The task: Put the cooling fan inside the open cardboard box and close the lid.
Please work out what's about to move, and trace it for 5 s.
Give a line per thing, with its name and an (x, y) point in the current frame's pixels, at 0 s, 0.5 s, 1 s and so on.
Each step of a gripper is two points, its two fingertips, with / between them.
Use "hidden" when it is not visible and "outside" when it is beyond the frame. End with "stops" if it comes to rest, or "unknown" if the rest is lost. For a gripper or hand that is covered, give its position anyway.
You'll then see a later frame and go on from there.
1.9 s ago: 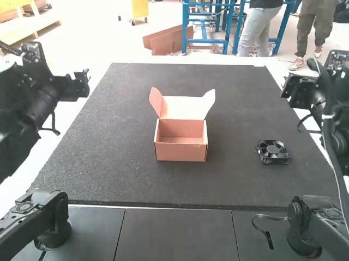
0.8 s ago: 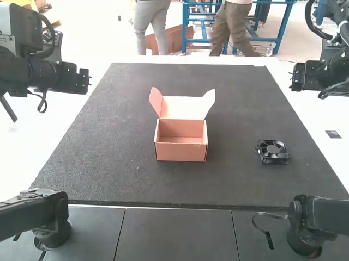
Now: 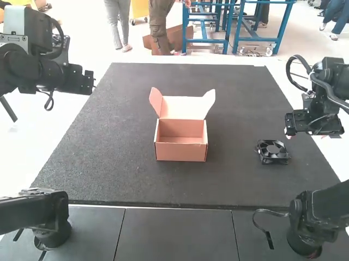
black cooling fan: (273, 152) (273, 152) (273, 152) (273, 152) (273, 152) (273, 152) (276, 152) (283, 118) (254, 96) (204, 99) (180, 116)
robot's left gripper: (60, 81)/(93, 84) (62, 78)/(95, 81) (62, 79)/(95, 82) (63, 79)/(95, 82) (64, 80)/(96, 83) (63, 80)/(95, 83) (61, 78)/(94, 81) (63, 85)/(95, 88) (67, 96)/(98, 99) (67, 97)/(98, 100) (70, 96)/(101, 99)
robot's right gripper: (290, 136)/(319, 134) (291, 144)/(319, 144) (285, 145)/(311, 146) (284, 146)/(310, 148) (285, 148)/(310, 151) (285, 154)/(304, 156) (289, 155)/(289, 155) (298, 122)/(298, 122) (275, 101)/(275, 101) (221, 104)/(221, 104) (196, 119)/(196, 119)

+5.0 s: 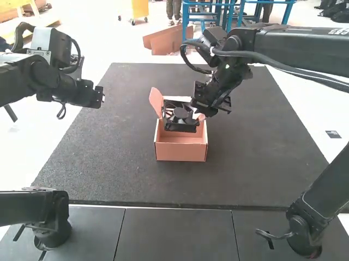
black cooling fan: (180, 116) (178, 123) (181, 131) (182, 137) (181, 141) stops
robot's left gripper: (70, 96)/(101, 99) (77, 94)/(107, 98) (77, 96)/(106, 100) (76, 97)/(106, 100) (80, 96)/(109, 99) (92, 90)/(119, 93) (110, 92)/(135, 95) (118, 89)/(142, 91) (129, 90)/(152, 92) stops
robot's right gripper: (196, 119)/(196, 119) (192, 124)/(192, 124) (196, 131)/(196, 131) (185, 133)/(198, 136) (177, 93)/(200, 96) (199, 91)/(222, 89) (207, 89)/(229, 88) (212, 85)/(233, 85) (209, 87)/(230, 88) (209, 90)/(224, 92) (210, 91)/(218, 92)

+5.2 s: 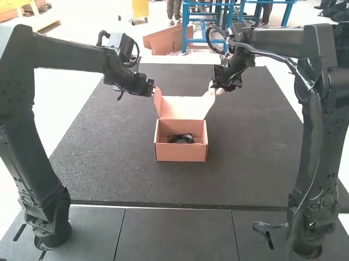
robot's left gripper: (130, 90)/(152, 92) (130, 90)/(152, 92) (135, 91)/(157, 94) (135, 90)/(158, 93) (138, 94)/(160, 97) (134, 89)/(158, 92) (133, 96)/(156, 99) (138, 97)/(161, 101) (136, 101)/(159, 105) (135, 109)/(158, 114) (130, 110)/(153, 117)
robot's right gripper: (210, 91)/(216, 92) (212, 96)/(212, 96) (210, 96)/(210, 96) (203, 95)/(203, 95) (205, 100)/(205, 100) (200, 107)/(200, 107) (202, 110)/(202, 110) (205, 118)/(205, 118) (204, 126)/(204, 126) (207, 133)/(207, 133) (205, 134)/(211, 133)

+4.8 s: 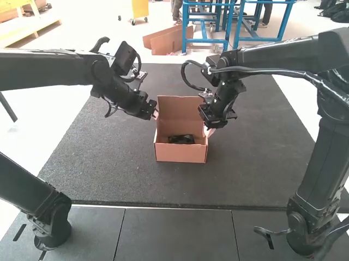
small cardboard box with hinged lid: (181, 129) (182, 129) (182, 129) (182, 129) (181, 132) (181, 135) (181, 140) stops
robot's left gripper: (133, 110)/(156, 116) (126, 103)/(150, 110) (123, 78)/(148, 84) (140, 80)/(164, 87) (156, 84)/(178, 93) (156, 93)/(178, 103) (159, 112)/(180, 124) (163, 128)/(183, 142) (147, 69)/(171, 78) (125, 50)/(152, 55) (80, 68)/(112, 72)
robot's right gripper: (207, 134)/(207, 134) (198, 128)/(218, 124) (203, 124)/(225, 119) (201, 99)/(223, 95) (209, 90)/(233, 87) (236, 87)/(261, 86) (249, 97)/(276, 95) (251, 108)/(278, 107) (249, 96)/(276, 95) (253, 88)/(281, 86) (266, 86)/(299, 81)

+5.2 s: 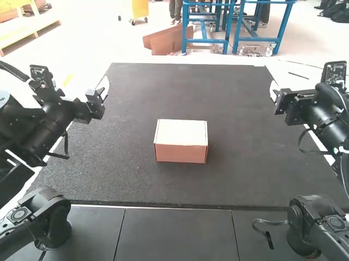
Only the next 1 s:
robot's left gripper: (73, 78)/(106, 81) (81, 89)/(112, 93) (86, 116)/(114, 117)
robot's right gripper: (274, 86)/(309, 82) (282, 83)/(321, 78) (264, 116)/(296, 111)

